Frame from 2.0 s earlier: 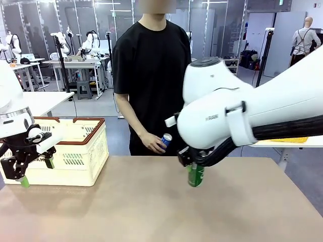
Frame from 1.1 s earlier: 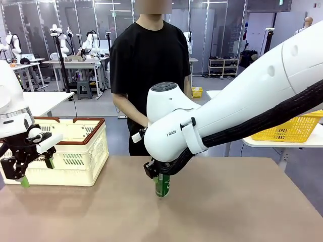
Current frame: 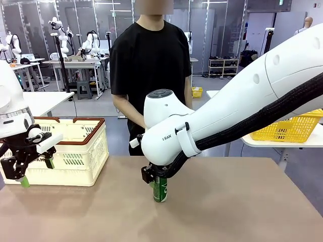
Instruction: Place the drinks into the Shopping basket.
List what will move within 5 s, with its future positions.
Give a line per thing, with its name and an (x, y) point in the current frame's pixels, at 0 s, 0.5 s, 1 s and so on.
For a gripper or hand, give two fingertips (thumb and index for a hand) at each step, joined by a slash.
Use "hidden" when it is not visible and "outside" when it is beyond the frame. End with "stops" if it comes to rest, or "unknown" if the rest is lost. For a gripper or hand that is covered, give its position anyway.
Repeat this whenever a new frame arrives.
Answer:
blue drink can: hidden hidden hidden (174, 133) (174, 133) (174, 133) (174, 133) (176, 137) (177, 150) (178, 165) (179, 171)
hand on the left: outside outside outside (170, 129)/(176, 135) (171, 129)/(176, 135) (171, 129)/(176, 135) (171, 129)/(176, 135) (172, 132)/(178, 139) (174, 143)/(178, 152) (175, 157)/(177, 167) (177, 150)/(179, 155)
hand on the right: outside outside outside outside (192, 139)/(194, 142) (192, 139)/(194, 142) (192, 139)/(194, 141) (193, 138)/(195, 141) (193, 137)/(195, 139) (193, 135)/(195, 137) (198, 133)/(200, 136)
robot's left gripper: (27, 186)/(51, 169) (27, 186)/(51, 169) (27, 186)/(51, 169) (27, 186)/(51, 169) (27, 186)/(51, 169) (27, 186)/(51, 169) (28, 186)/(51, 169) (48, 187)/(74, 168) (102, 177)/(127, 160) (131, 175)/(150, 160) (109, 175)/(131, 159)
robot's right gripper: (168, 173)/(150, 185) (171, 172)/(153, 186) (177, 167)/(161, 182) (210, 155)/(195, 170) (254, 156)/(237, 165) (258, 163)/(240, 168) stops

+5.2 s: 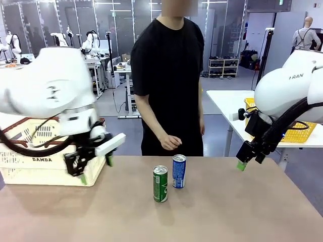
blue Pocari Sweat can: hidden hidden hidden hidden hidden hidden (244, 93) (208, 123) (190, 132) (185, 131) (174, 122)
hand on the left: (178, 142)/(181, 143) (178, 148)/(178, 150) (179, 149)/(176, 151) (175, 150)/(172, 152) (166, 150)/(163, 152) (156, 150)/(153, 153) (146, 151)/(143, 154) (141, 153)/(137, 155) (136, 153)/(132, 155) (133, 150)/(129, 152) outside
hand on the right: (201, 133)/(202, 135) (213, 134)/(214, 136) outside outside outside outside (245, 88)/(248, 96) (210, 121)/(214, 127) (190, 135)/(195, 136) (187, 131)/(190, 134) (173, 116)/(179, 125)
robot's left gripper: (87, 182)/(110, 165) (66, 199)/(91, 179) (85, 192)/(109, 173) (126, 177)/(148, 162) (148, 166)/(168, 154) (154, 166)/(174, 154) (154, 166)/(174, 154) (152, 170)/(171, 160) (151, 177)/(169, 166) (152, 184)/(169, 173) (155, 184)/(167, 176)

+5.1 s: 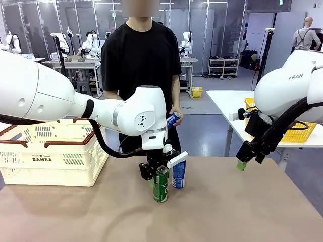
green soda can: (160, 184) (160, 185) (157, 178) (143, 151) (126, 125) (118, 121) (116, 120) (105, 115) (82, 108) (65, 113) (53, 123)
blue Pocari Sweat can: (172, 120) (166, 111) (168, 111) (174, 115) (178, 118) stops
hand on the left: outside outside outside (163, 119)/(165, 126) (147, 139)/(145, 144) (127, 152)/(124, 154) (131, 152)/(128, 153) stops
hand on the right: (171, 113)/(176, 123) (168, 104)/(169, 115) (168, 105)/(171, 115) (172, 109)/(178, 118) (175, 113)/(182, 121) stops
robot's left gripper: (156, 184)/(167, 176) (161, 182)/(163, 180) (155, 184)/(166, 177) (139, 152)/(151, 146) (116, 121)/(127, 114) (112, 121)/(124, 114) (112, 121)/(124, 114) (100, 111)/(109, 104) (79, 109)/(85, 102) (59, 113)/(65, 107) (48, 125)/(54, 119)

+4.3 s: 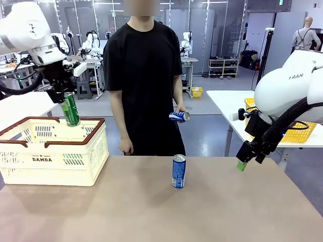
green soda can: (70, 109) (58, 119) (46, 129) (46, 136) (46, 144) (47, 150) (48, 154) (48, 160) (46, 167) hidden hidden
blue Pocari Sweat can: (179, 117) (179, 117) (178, 117) (186, 117) (195, 117) (203, 117) (212, 118) (215, 119) (207, 119) (198, 120) (194, 120)
hand on the left: (132, 152)/(129, 154) (131, 152)/(128, 154) (131, 152)/(128, 154) (138, 151)/(135, 153) (146, 150)/(142, 153) (153, 150)/(150, 152) (162, 150)/(158, 152) (162, 150)/(158, 153) (153, 153)/(150, 154) (142, 154)/(139, 156) (137, 155)/(133, 158)
hand on the right: (178, 112)/(184, 121) (177, 112)/(184, 121) (176, 112)/(183, 121) (185, 112)/(191, 121) (193, 112)/(199, 121) (202, 112)/(208, 121) (210, 112)/(217, 122) (213, 113)/(220, 123) (205, 113)/(212, 123) (197, 115)/(203, 124) (192, 115)/(198, 125)
robot's left gripper: (66, 110)/(73, 104) (51, 121)/(57, 115) (43, 130)/(48, 124) (46, 138)/(51, 132) (43, 145)/(48, 139) (43, 153)/(49, 147) (45, 156)/(51, 150) (43, 156)/(52, 146) (42, 153)/(52, 143) (36, 143)/(48, 132) (34, 138)/(46, 127)

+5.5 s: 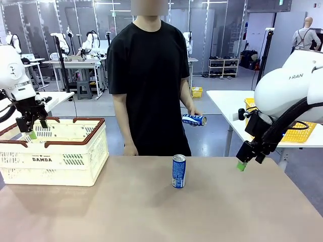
blue Pocari Sweat can: (194, 120) (195, 119) (196, 120) (198, 121) (200, 121) (201, 121) (203, 126) (210, 140) (223, 170) (229, 184) (230, 185)
hand on the left: (137, 155)/(134, 158) (138, 155)/(135, 158) (139, 155)/(135, 158) (139, 155)/(135, 158) (138, 156)/(134, 158) (137, 156)/(134, 158) (137, 156)/(133, 158) (136, 155)/(133, 158) (134, 153)/(131, 155) (141, 151)/(138, 154) (154, 151)/(151, 153)
hand on the right: (192, 115)/(198, 125) (193, 114)/(199, 124) (194, 114)/(200, 124) (196, 116)/(202, 125) (198, 116)/(204, 126) (199, 116)/(204, 125) (201, 121)/(208, 129) (207, 135)/(218, 139) (219, 167)/(234, 168) (216, 166)/(228, 166) (204, 138)/(207, 141)
robot's left gripper: (34, 138)/(46, 128) (34, 138)/(46, 128) (36, 120)/(49, 108) (38, 123)/(56, 110) (21, 147)/(44, 134) (20, 150)/(44, 137) (53, 145)/(76, 132) (117, 140)/(137, 129) (140, 149)/(158, 139) (120, 146)/(141, 137) (85, 163)/(108, 150)

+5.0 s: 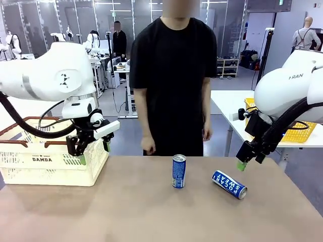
hand on the left: (154, 151)/(151, 153) (177, 151)/(173, 154) (167, 150)/(164, 152) (152, 148)/(149, 151) (138, 148)/(135, 151) (131, 148)/(128, 150) (127, 148)/(123, 150) stops
hand on the right: (204, 138)/(207, 141) (208, 132)/(209, 134) (212, 136)/(214, 138) (205, 141)/(208, 144) (193, 134)/(195, 138) outside outside outside outside outside outside
robot's left gripper: (85, 163)/(108, 150) (97, 162)/(118, 150) (134, 154)/(154, 144) (163, 157)/(183, 148) (176, 157)/(194, 148) (175, 157)/(194, 148) (174, 160)/(193, 151) (172, 162)/(190, 153) (172, 168)/(189, 159) (172, 168)/(188, 160) (176, 169)/(184, 165)

